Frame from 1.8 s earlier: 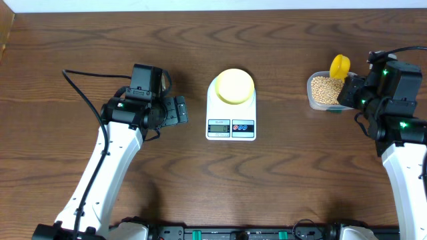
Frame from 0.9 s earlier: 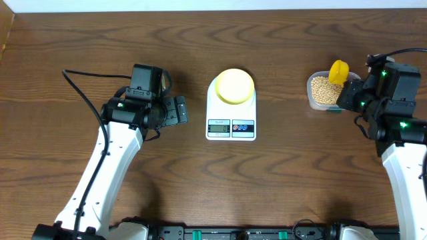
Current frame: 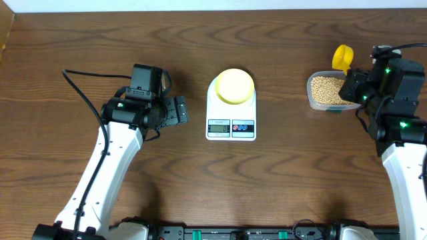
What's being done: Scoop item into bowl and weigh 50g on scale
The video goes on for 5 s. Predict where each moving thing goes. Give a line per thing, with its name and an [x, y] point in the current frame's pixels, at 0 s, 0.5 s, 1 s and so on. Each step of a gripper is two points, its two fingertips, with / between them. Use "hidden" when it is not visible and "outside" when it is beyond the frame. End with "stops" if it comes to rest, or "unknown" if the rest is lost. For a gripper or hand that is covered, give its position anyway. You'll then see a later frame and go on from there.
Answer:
yellow measuring scoop: [344, 61] [341, 59] [328, 55] [322, 56] [323, 57] stops
robot's left gripper: [152, 113]/[183, 108] [152, 113]/[183, 108] [153, 108]/[184, 103] [177, 115]/[203, 125] [167, 130]/[194, 141] [180, 128]/[209, 138] [184, 118]/[213, 130] [187, 117]/[216, 125] [192, 113]/[221, 124] [192, 109]/[221, 120] [192, 109]/[221, 120]
robot's right gripper: [350, 72]/[350, 72] [351, 69]/[351, 69] [335, 68]/[335, 68] [333, 69]/[333, 69] [335, 69]/[335, 69] stops

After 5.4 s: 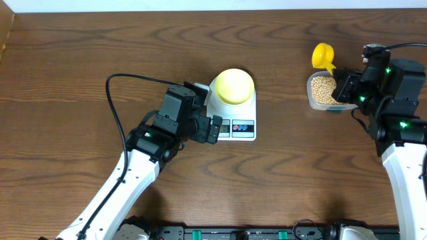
yellow measuring scoop: [325, 60] [325, 62] [326, 65] [326, 65] [326, 65] [329, 66] [344, 68] [356, 70] [356, 75] [356, 75] [362, 74]
robot's left gripper: [192, 109]/[221, 120] [192, 109]/[221, 120] [190, 121]/[218, 133] [197, 122]/[223, 137] stops
robot's right gripper: [336, 72]/[336, 72] [335, 76]/[335, 76] [336, 76]/[336, 76] [336, 76]/[336, 76] [336, 76]/[336, 76] [337, 77]/[337, 77] [357, 81]/[357, 81] [359, 84]/[359, 84] [359, 88]/[359, 88] [360, 84]/[360, 84] [366, 84]/[366, 84]

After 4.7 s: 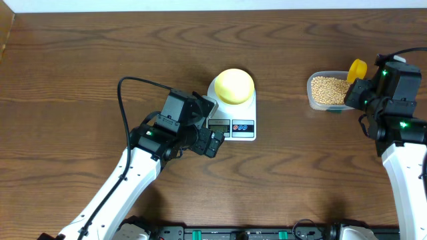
yellow measuring scoop: [357, 73] [365, 75] [358, 86] [344, 87] [335, 89] [333, 91] [334, 92] [337, 91] [346, 87] [350, 87] [327, 83]
robot's right gripper: [360, 83]/[360, 83] [368, 85]/[368, 85] [358, 95]/[358, 95] [345, 94]/[345, 94] [333, 98]/[333, 98] [337, 101]/[337, 101] [344, 101]/[344, 101] [351, 100]/[351, 100] [364, 98]/[364, 98] [370, 102]/[370, 102] [368, 103]/[368, 103]

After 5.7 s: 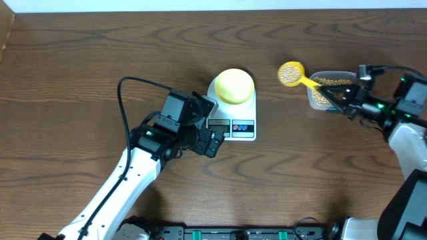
yellow measuring scoop: [296, 77] [265, 72] [245, 70] [242, 77] [238, 78] [240, 75] [244, 69] [248, 63] [252, 57] [276, 66] [306, 78]
robot's right gripper: [321, 89]/[321, 89] [280, 81]/[280, 81] [263, 80]/[263, 80] [256, 87]/[256, 87] [253, 88]/[253, 88] [255, 86]/[255, 86] [258, 86]/[258, 86] [251, 89]/[251, 89] [256, 78]/[256, 78] [343, 86]/[343, 86] [352, 101]/[352, 101]

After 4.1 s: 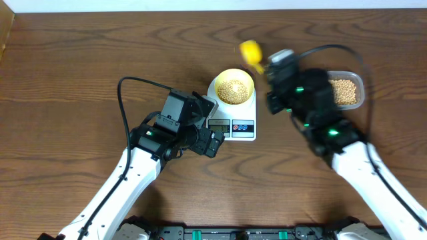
yellow measuring scoop: [253, 56] [282, 68] [312, 80] [335, 90] [333, 91] [331, 90] [334, 88] [348, 87] [355, 84] [347, 79] [317, 81]
robot's right gripper: [267, 74]/[267, 74] [356, 91]/[356, 91] [348, 101]/[348, 101] [334, 102]/[334, 102] [342, 102]/[342, 102] [338, 100]/[338, 100] [343, 99]/[343, 99] [363, 102]/[363, 102] [375, 101]/[375, 101] [370, 98]/[370, 98] [339, 96]/[339, 96]

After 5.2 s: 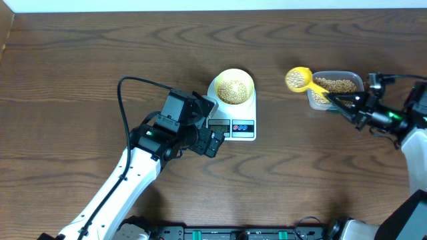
yellow measuring scoop: [304, 82] [277, 73] [256, 65] [251, 62] [249, 67] [246, 71] [244, 73] [246, 74] [240, 77] [244, 75] [244, 71]
robot's right gripper: [327, 95]/[327, 95] [301, 83]/[301, 83] [274, 75]/[274, 75] [270, 74]/[270, 74] [267, 81]/[267, 81] [266, 82]/[266, 82] [263, 87]/[263, 87] [264, 87]/[264, 87] [258, 88]/[258, 88] [261, 87]/[261, 87] [261, 83]/[261, 83]

